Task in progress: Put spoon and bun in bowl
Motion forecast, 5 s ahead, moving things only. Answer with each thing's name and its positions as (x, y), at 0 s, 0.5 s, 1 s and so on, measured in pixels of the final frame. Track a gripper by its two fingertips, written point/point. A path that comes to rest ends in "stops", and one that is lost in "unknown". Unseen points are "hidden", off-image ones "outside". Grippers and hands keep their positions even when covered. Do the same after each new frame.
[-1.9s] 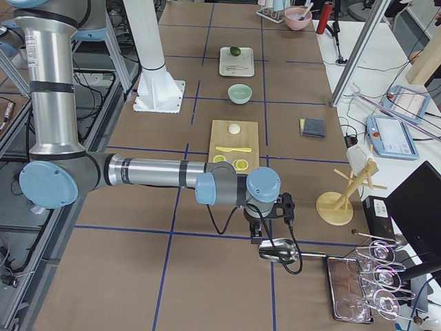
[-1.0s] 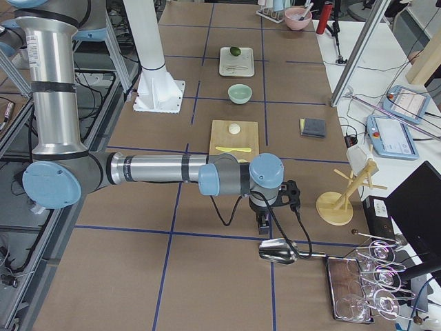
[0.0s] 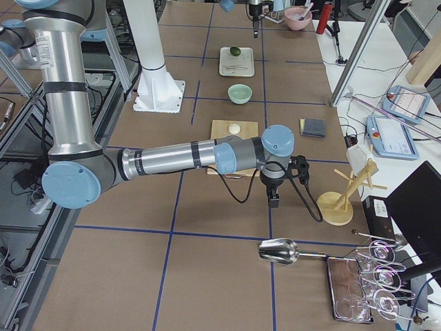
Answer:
white spoon: (236, 68) (236, 68) (236, 68) (236, 68) (236, 68) (236, 68) (236, 68) hidden hidden hidden (243, 57)
robot's left gripper: (255, 32)/(255, 37) (245, 54)/(246, 61) (244, 60)/(245, 67) (241, 64)/(242, 70) (240, 65)/(241, 71) (239, 65)/(239, 71) (238, 65)/(238, 71) (237, 67)/(237, 68) (236, 65)/(236, 66) (239, 59)/(239, 61) (245, 58)/(245, 59)
robot's right gripper: (268, 181)/(271, 204) (268, 158)/(269, 179) (267, 140)/(266, 160) (263, 131)/(262, 151) (262, 128)/(262, 147) (260, 124)/(260, 143) (256, 123)/(256, 141) (252, 116)/(250, 133) (246, 109)/(244, 124) (238, 109)/(236, 123) (234, 118)/(233, 131)

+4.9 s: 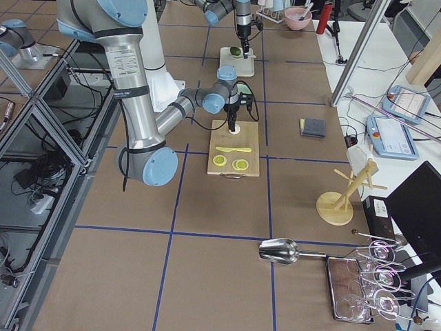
white round bun: (234, 128) (234, 128) (234, 128) (236, 125) (239, 122) (241, 119) (242, 112) (242, 105) (242, 98) (241, 92) (240, 92)
white spoon: (243, 57) (244, 57) (244, 57) hidden hidden hidden hidden hidden (243, 90) stops
robot's left gripper: (244, 58)/(245, 59) (246, 58)/(246, 59) (246, 59)/(247, 60) (245, 64)/(246, 65) (244, 74)/(245, 75) (243, 82)/(244, 83) (244, 83)/(246, 84) (247, 75)/(253, 79) (252, 58)/(255, 64) (259, 41)/(261, 49) (268, 21)/(268, 30)
robot's right gripper: (234, 118)/(233, 131) (236, 119)/(235, 131) (237, 124)/(236, 131) (237, 127)/(236, 128) (240, 121)/(240, 123) (243, 118)/(243, 119) (243, 116)/(243, 117) (244, 112)/(244, 114) (244, 98)/(244, 100) (242, 89)/(242, 90) (243, 85)/(243, 88)

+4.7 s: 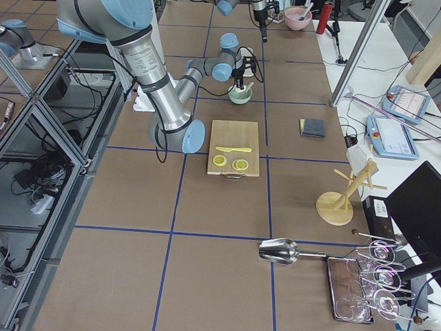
robot's left gripper: (263, 35)/(264, 43) (270, 14)/(270, 24) (273, 1)/(271, 11) outside/(270, 1) outside outside outside stops
robot's right gripper: (242, 88)/(242, 89) (243, 81)/(243, 89) (243, 74)/(242, 87) (246, 74)/(245, 88) (249, 87)/(250, 100) (258, 117)/(262, 133) (256, 152)/(262, 171) (253, 195)/(260, 218) (246, 223)/(250, 248) stops

